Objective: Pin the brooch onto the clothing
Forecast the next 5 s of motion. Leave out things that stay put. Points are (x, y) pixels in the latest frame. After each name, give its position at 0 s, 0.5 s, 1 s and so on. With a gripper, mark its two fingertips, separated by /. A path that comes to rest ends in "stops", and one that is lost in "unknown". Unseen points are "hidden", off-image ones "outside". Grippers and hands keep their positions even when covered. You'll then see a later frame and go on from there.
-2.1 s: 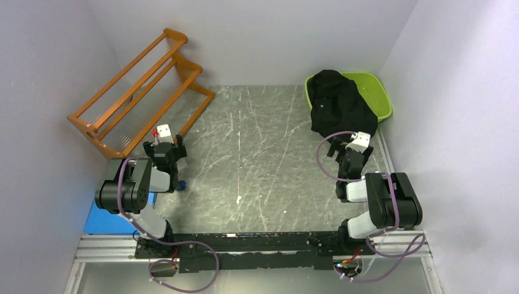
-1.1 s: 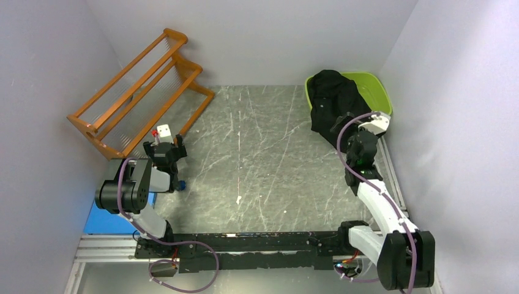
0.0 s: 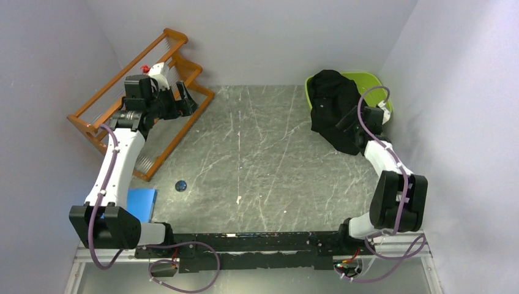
black button-up shirt: (341, 109) (341, 109) (338, 105) (316, 115) (265, 157) (265, 181) (265, 182) (265, 181) (263, 177) (258, 172) (256, 173)
robot's left gripper: (177, 110)/(198, 106) (179, 127)/(199, 124) (185, 131)/(204, 128) (183, 131)/(202, 128) (183, 130)/(202, 127) (200, 138)/(218, 136) (251, 168)/(267, 174) (238, 154)/(257, 161) (224, 154)/(245, 156) (213, 146)/(235, 149) (208, 159)/(228, 159)
robot's right gripper: (339, 124)/(355, 138) (335, 125)/(344, 134) (340, 123)/(340, 123) (310, 76)/(311, 76) (297, 99)/(301, 93) (285, 135)/(301, 134) (302, 174)/(315, 183) (299, 177)/(303, 179) (294, 116)/(294, 116) (271, 89)/(272, 88) (245, 132)/(260, 128)

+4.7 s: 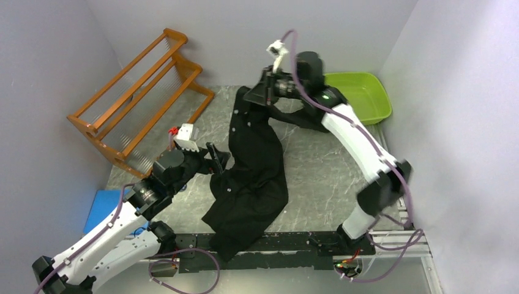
black button-up shirt: (255, 173) (256, 172) (256, 172) (256, 172) (264, 177) (265, 179) (265, 179) (262, 179) stops
robot's left gripper: (208, 150)/(229, 153) (208, 166)/(229, 164) (210, 173)/(230, 168) (210, 173)/(229, 168) (213, 174)/(232, 169) (220, 180)/(238, 177) (230, 183)/(230, 183) (219, 174)/(219, 174) (191, 186)/(207, 179) (213, 161)/(234, 160) (242, 167)/(243, 167)
robot's right gripper: (245, 97)/(247, 96) (267, 147)/(282, 145) (273, 162)/(283, 165) (272, 153)/(272, 153) (308, 156)/(308, 156) (301, 155)/(320, 159) (265, 144)/(283, 140) (278, 136)/(278, 136) (299, 171)/(309, 173) (303, 162)/(320, 170) (297, 140)/(299, 142)

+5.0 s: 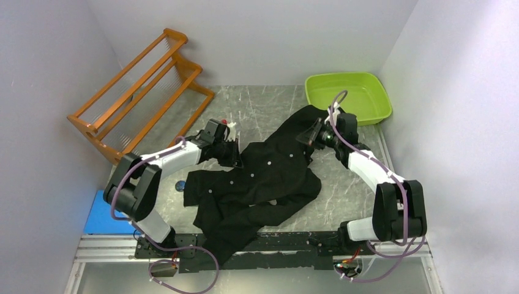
black button-up shirt: (260, 181) (260, 180) (259, 180) (254, 171) (253, 167) (252, 164) (251, 161) (251, 158) stops
robot's left gripper: (243, 166)/(243, 166) (238, 155)/(238, 155) (234, 162)/(234, 162) (232, 165)/(232, 165) (223, 150)/(241, 145) (213, 160)/(232, 154) (207, 166)/(226, 161) (208, 173)/(227, 168) (210, 178)/(229, 172) stops
robot's right gripper: (296, 138)/(297, 138) (282, 103)/(291, 105) (290, 163)/(304, 170) (281, 130)/(281, 131) (261, 62)/(277, 64) (279, 164)/(294, 167) (272, 168)/(273, 168) (293, 65)/(310, 70) (276, 164)/(290, 165) (271, 202)/(279, 203) (262, 208)/(268, 209)

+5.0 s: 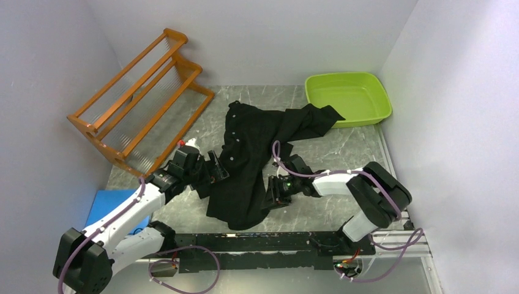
black button-up shirt: (251, 157) (252, 155) (259, 151) (259, 151) (261, 149) (261, 149) (262, 147) (268, 137) (266, 182) (265, 200) (265, 201)
robot's left gripper: (209, 181)/(227, 174) (206, 181)/(225, 174) (218, 182)/(235, 176) (237, 184)/(251, 182) (206, 191)/(224, 183) (217, 199)/(230, 194) (227, 177)/(227, 177) (224, 101)/(224, 101) (186, 137)/(204, 143) (213, 151)/(235, 150) (225, 154)/(238, 148)
robot's right gripper: (261, 208)/(266, 208) (265, 191)/(266, 191) (288, 142)/(288, 142) (287, 141)/(287, 141) (287, 133)/(287, 133) (287, 133)/(287, 133) (287, 132)/(287, 132) (301, 92)/(302, 92) (310, 150)/(321, 138) (281, 139)/(297, 140) (279, 159)/(294, 161)

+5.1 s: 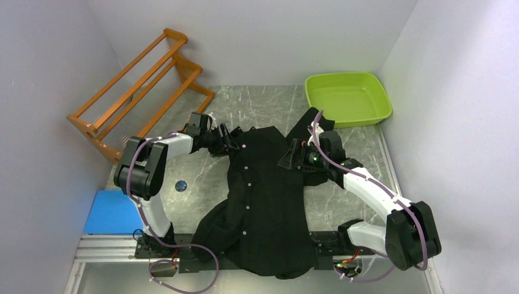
black button-up shirt: (265, 201) (255, 190) (250, 188) (250, 189) (250, 189) (250, 189) (251, 189) (251, 189) (251, 189) (247, 185) (242, 183)
robot's left gripper: (229, 153)/(239, 148) (221, 139)/(221, 139) (255, 131)/(272, 134) (219, 135)/(238, 133) (202, 173)/(219, 165) (213, 177)/(217, 175) (215, 177)/(215, 177) (220, 150)/(233, 144) (244, 139)/(248, 137) (230, 113)/(230, 113) (205, 111)/(205, 111)
robot's right gripper: (279, 162)/(295, 164) (281, 162)/(297, 163) (289, 155)/(306, 156) (276, 160)/(293, 157) (238, 148)/(255, 137) (257, 148)/(260, 145) (298, 129)/(299, 129) (287, 134)/(297, 137) (293, 134)/(307, 136) (293, 138)/(307, 140) (276, 152)/(290, 154)

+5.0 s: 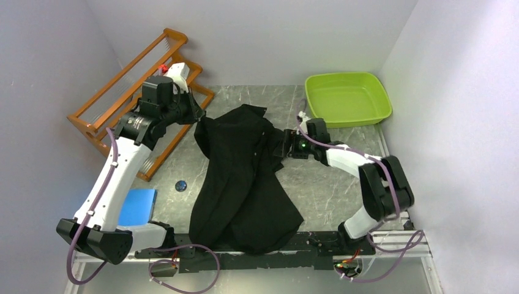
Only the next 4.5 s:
black button-up shirt: (242, 183) (239, 181) (241, 176) (245, 169) (247, 156) (249, 153) (252, 154) (252, 154) (252, 154) (251, 163)
robot's left gripper: (203, 111)/(203, 111) (188, 109)/(188, 109) (175, 111)/(175, 111) (166, 105)/(166, 105) (170, 93)/(170, 93) (158, 103)/(179, 94) (183, 176)/(199, 162) (192, 200)/(206, 188) (200, 193)/(200, 193) (194, 200)/(194, 200)
robot's right gripper: (274, 153)/(288, 154) (284, 142)/(284, 142) (338, 112)/(338, 112) (356, 111)/(357, 111) (366, 83)/(366, 83) (341, 78)/(359, 89) (300, 155)/(315, 162) (298, 183)/(308, 190) (300, 191)/(300, 191) (306, 190)/(307, 190)

